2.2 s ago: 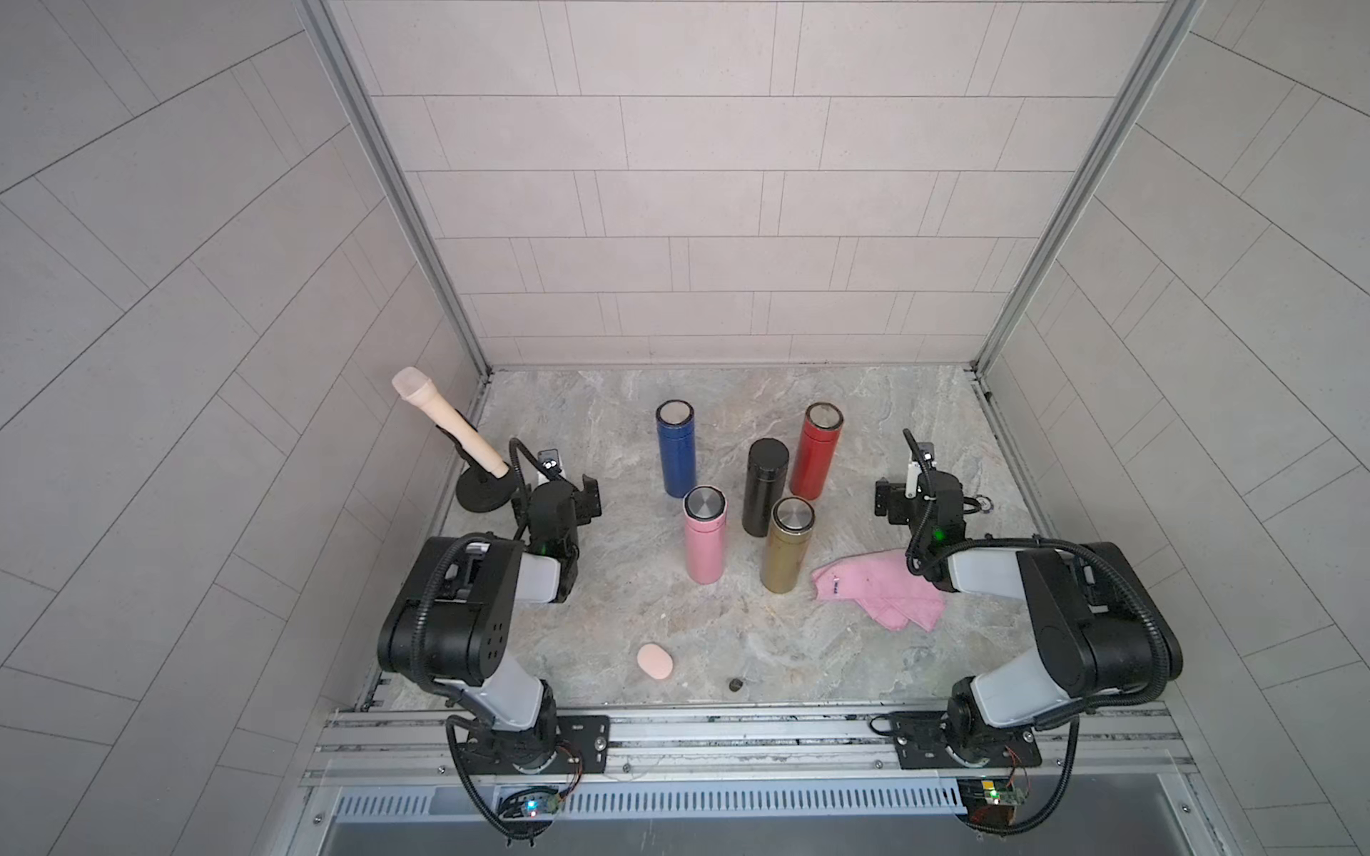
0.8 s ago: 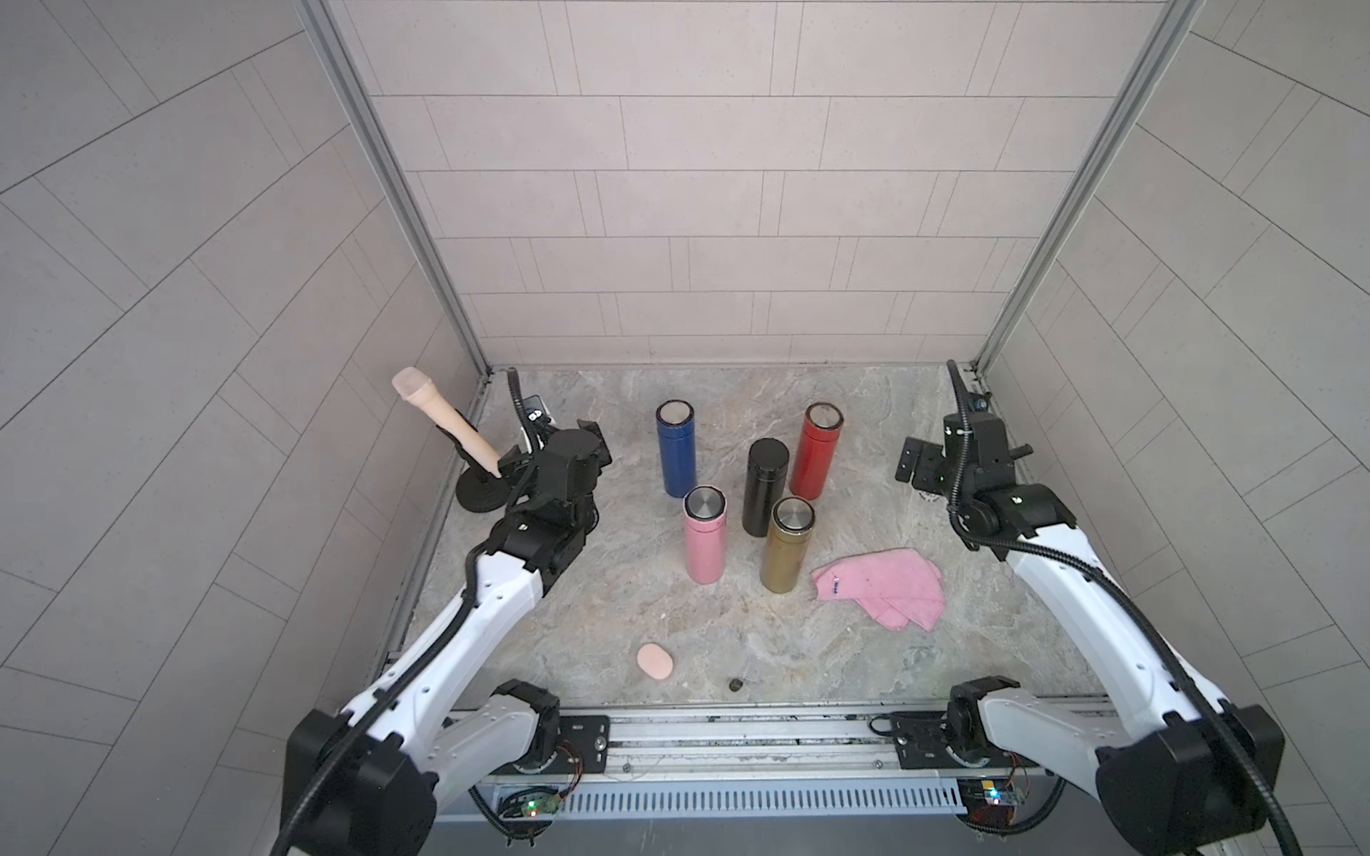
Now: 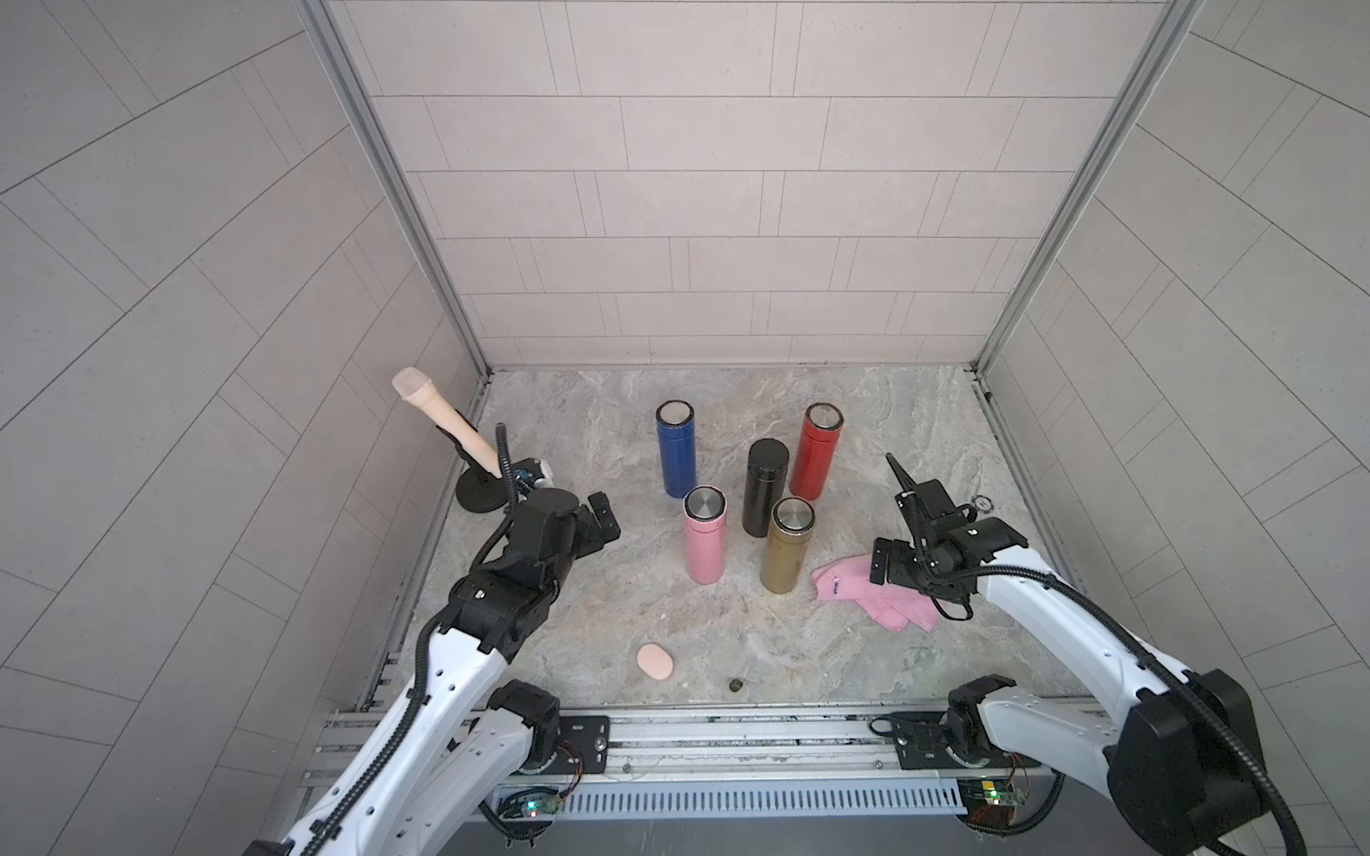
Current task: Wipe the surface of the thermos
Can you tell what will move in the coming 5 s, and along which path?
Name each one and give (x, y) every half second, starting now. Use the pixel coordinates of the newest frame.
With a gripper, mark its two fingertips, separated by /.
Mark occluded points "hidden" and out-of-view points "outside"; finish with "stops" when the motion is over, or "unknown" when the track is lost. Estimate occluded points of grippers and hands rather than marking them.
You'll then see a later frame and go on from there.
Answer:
pink thermos: (704, 535) (704, 535) (704, 535) (704, 535) (704, 535) (704, 535) (704, 535) (704, 535) (697, 536) (678, 535) (664, 528)
pink cloth: (882, 586) (880, 588) (881, 586) (884, 582) (894, 581) (890, 580) (890, 580) (889, 580) (887, 577) (859, 576) (766, 574)
left gripper: (599, 496)/(616, 531) (605, 496)/(620, 532) (610, 492)/(621, 530) (612, 484)/(621, 526) (676, 497)/(685, 538) (702, 503)/(734, 535) (699, 505)/(731, 535) (695, 508)/(728, 535) (685, 510)/(718, 537) (664, 508)/(698, 538) (652, 500)/(678, 536)
right gripper: (878, 541)/(871, 580) (865, 543)/(861, 581) (871, 549)/(867, 578) (888, 559)/(886, 571) (909, 564)/(907, 577) (908, 561)/(905, 574) (907, 561)/(905, 574) (906, 561)/(904, 574) (902, 559)/(901, 570) (866, 557)/(866, 566) (772, 552)/(772, 560)

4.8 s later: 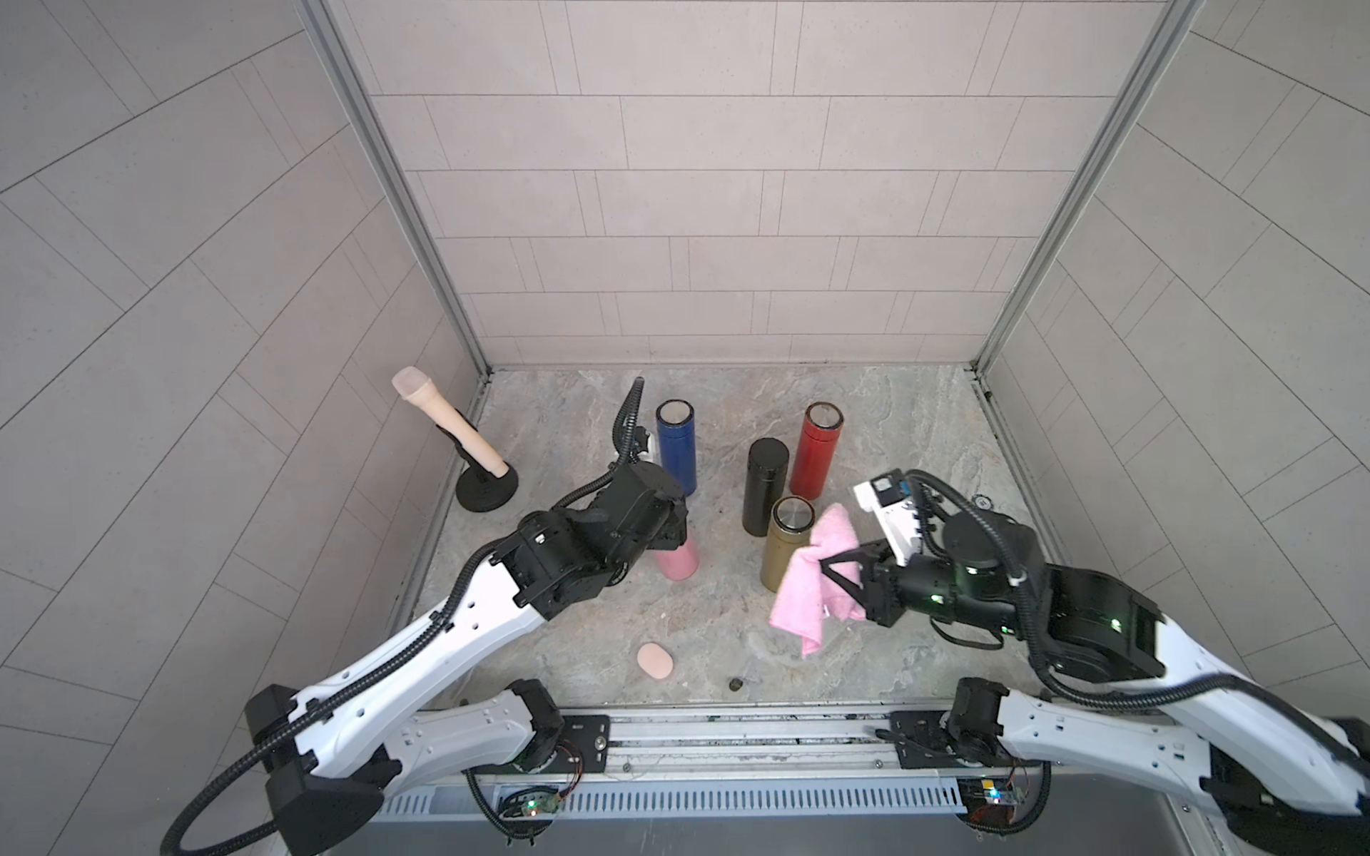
pink thermos: (668, 531) (657, 524) (645, 524) (640, 524) (637, 528) (636, 535) (642, 539) (650, 538) (653, 541) (639, 532) (614, 521)
pink cloth: (818, 582) (689, 561) (683, 573) (659, 562) (659, 556) (677, 556) (680, 549) (692, 538) (680, 509) (667, 534) (644, 562)
left gripper: (653, 503)/(685, 535) (651, 496)/(668, 537) (649, 494)/(646, 539) (643, 497)/(638, 541) (642, 503)/(633, 549) (644, 511)/(629, 561) (654, 520)/(634, 570) (661, 523)/(637, 575) (662, 525)/(641, 575) (643, 511)/(633, 559) (617, 493)/(614, 539)
right gripper: (820, 559)/(820, 567) (700, 541)/(700, 550) (694, 551)/(694, 560) (668, 539)/(668, 547) (664, 535)/(665, 544) (677, 539)/(679, 548) (673, 529)/(675, 537) (681, 515)/(683, 523) (666, 495)/(668, 504) (657, 518)/(658, 527) (642, 546)/(642, 554)

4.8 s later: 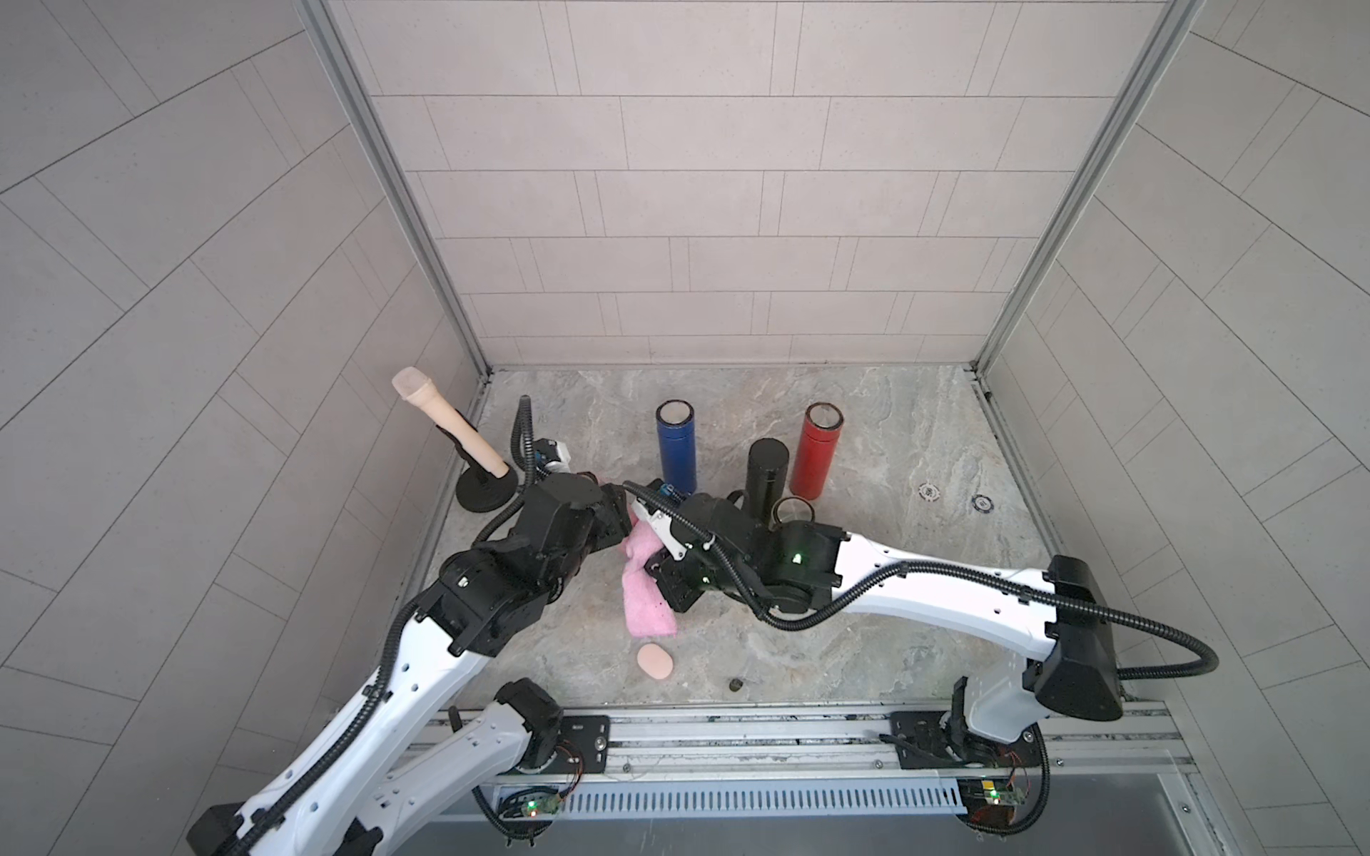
pink thermos: (619, 522) (608, 520) (606, 518) (614, 516) (651, 520) (629, 507) (647, 546) (643, 549) (642, 556) (651, 560) (668, 562)
pink cloth: (649, 580) (636, 535) (638, 545) (655, 553) (709, 507) (691, 537) (685, 524) (683, 541) (675, 543) (686, 512) (717, 491)
left gripper: (621, 494)/(619, 539) (612, 491)/(606, 537) (610, 489)/(606, 536) (619, 487)/(614, 535) (661, 490)/(642, 541) (644, 488)/(616, 544) (661, 522)/(640, 569) (655, 527)/(635, 577) (653, 537)/(635, 586) (660, 541)/(644, 588) (687, 547)/(667, 594)
right gripper: (647, 561)/(647, 569) (636, 523)/(636, 532) (639, 532)/(639, 540) (656, 538)/(656, 547) (704, 492)/(706, 501) (681, 518)/(683, 526) (674, 507)/(677, 516) (668, 518)/(670, 526) (661, 517)/(663, 526) (675, 495)/(677, 504) (708, 478)/(710, 487)

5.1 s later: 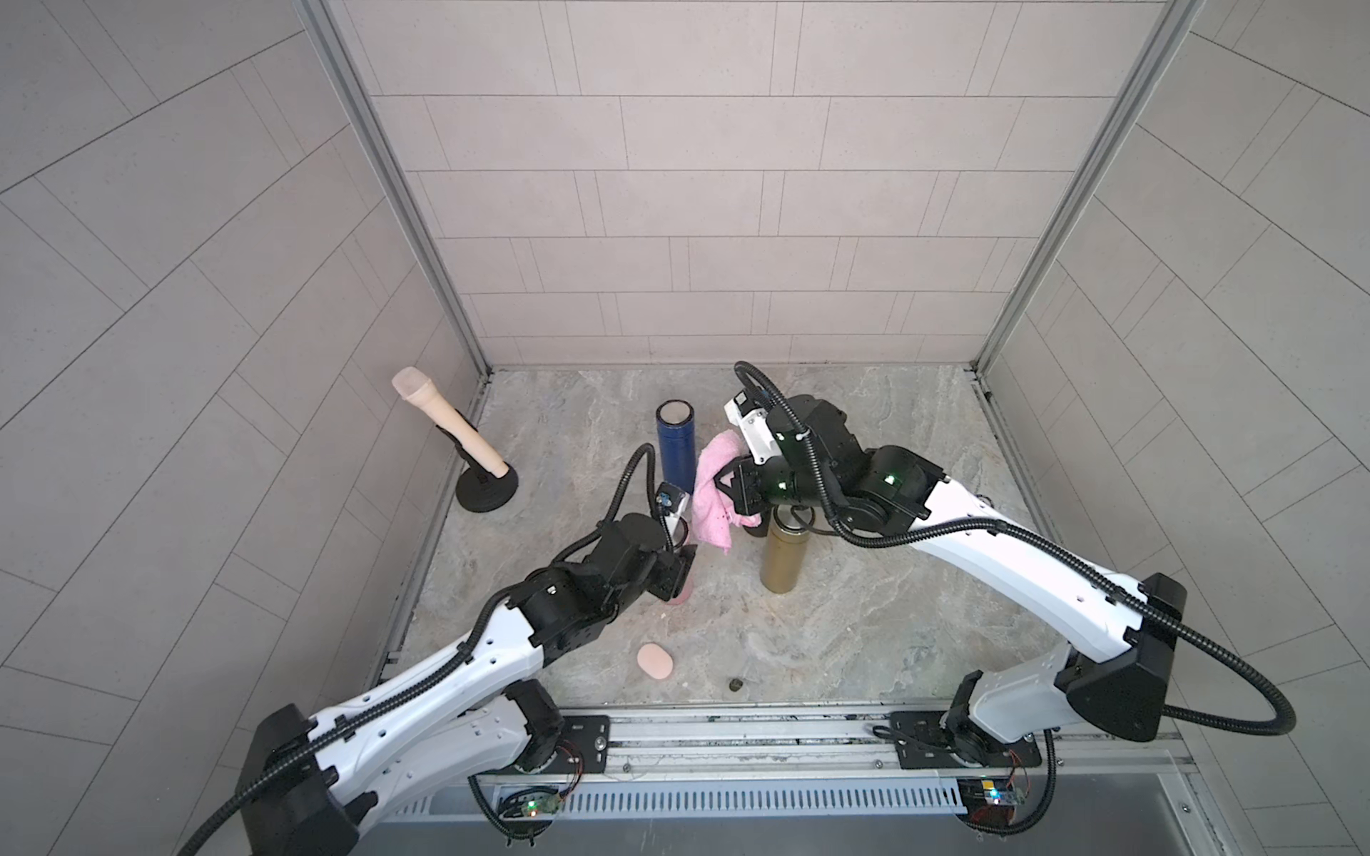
pink thermos: (672, 563) (672, 563) (672, 563) (672, 563) (671, 563) (670, 563) (666, 564) (661, 565) (658, 564) (652, 562) (623, 526)
pink cloth: (723, 488) (707, 494) (690, 500) (686, 506) (691, 510) (697, 515) (697, 525) (696, 537) (674, 517) (671, 519) (714, 544)
left gripper: (693, 548)/(672, 595) (693, 548)/(672, 595) (692, 548)/(672, 595) (691, 549)/(672, 595) (689, 552)/(671, 596) (687, 554)/(670, 597) (680, 557)/(664, 599) (671, 561)/(656, 602) (670, 556)/(655, 600) (666, 557)/(652, 600) (640, 513)/(627, 572)
right gripper: (715, 475)/(717, 484) (698, 479)/(700, 487) (681, 482)/(683, 491) (676, 487)/(678, 496) (679, 493)/(681, 502) (682, 500)/(684, 508) (685, 509)/(687, 517) (688, 518)/(690, 527) (665, 500)/(667, 509) (661, 505)/(664, 514) (711, 526)/(713, 534)

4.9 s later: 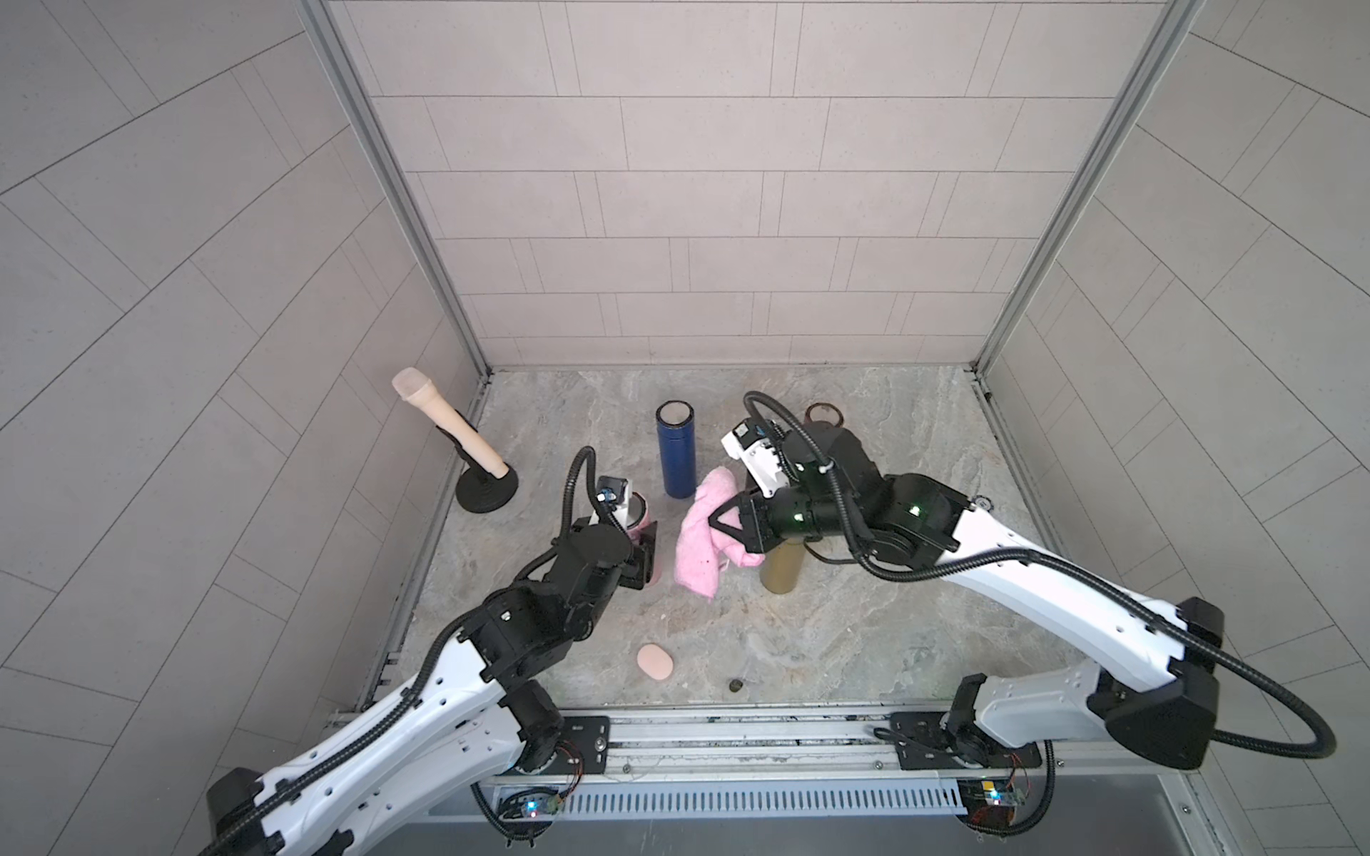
pink thermos: (634, 537) (592, 494) (596, 492) (600, 490) (603, 483) (599, 461) (595, 439) (606, 426) stops
pink cloth: (713, 535) (717, 569) (705, 557) (693, 545) (688, 531) (713, 514) (738, 496) (756, 473) (761, 468) stops
left gripper: (655, 524)/(640, 584) (596, 477)/(587, 535) (602, 475)/(593, 533) (608, 473)/(598, 532) (611, 465)/(602, 523) (603, 436)/(607, 486) (595, 407)/(612, 448) (598, 392)/(627, 420) (600, 392)/(634, 412) stops
right gripper: (709, 516)/(711, 524) (715, 554)/(717, 563) (703, 543)/(705, 551) (690, 531)/(693, 540) (686, 519)/(688, 527) (713, 502)/(714, 511) (740, 485)/(740, 494) (759, 461)/(759, 469) (763, 454)/(763, 462) stops

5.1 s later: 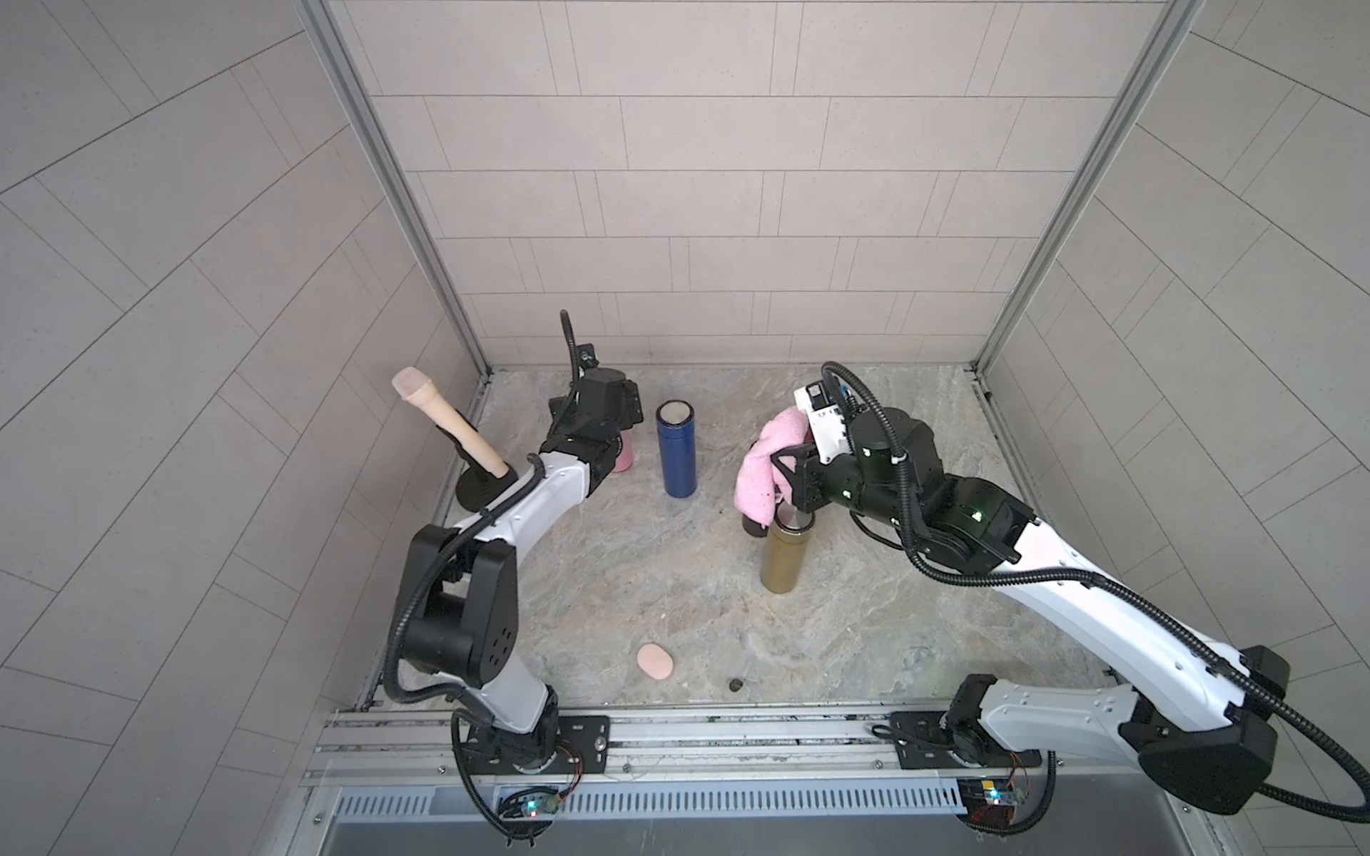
gold thermos: (788, 544) (788, 544) (788, 544) (788, 544) (788, 544) (788, 544) (784, 549) (759, 572) (749, 568) stops
pink cloth: (768, 467) (811, 445) (865, 458) (890, 486) (893, 492) (894, 496) (886, 503) (835, 550) (790, 572) stops
left gripper: (597, 392)/(640, 411) (584, 360)/(606, 400) (745, 475)/(745, 524) (788, 509)/(809, 544) (782, 513)/(816, 550) (779, 516)/(819, 554) (778, 522)/(808, 556) (756, 541)/(769, 587) (752, 537)/(751, 584) (755, 532)/(751, 574) (757, 534)/(750, 573)
right gripper: (771, 452)/(771, 460) (816, 430)/(816, 439) (869, 445)/(869, 454) (897, 473)/(897, 481) (898, 480)/(898, 488) (899, 484)/(899, 492) (890, 489)/(890, 498) (836, 533)/(836, 542) (787, 557)/(787, 566) stops

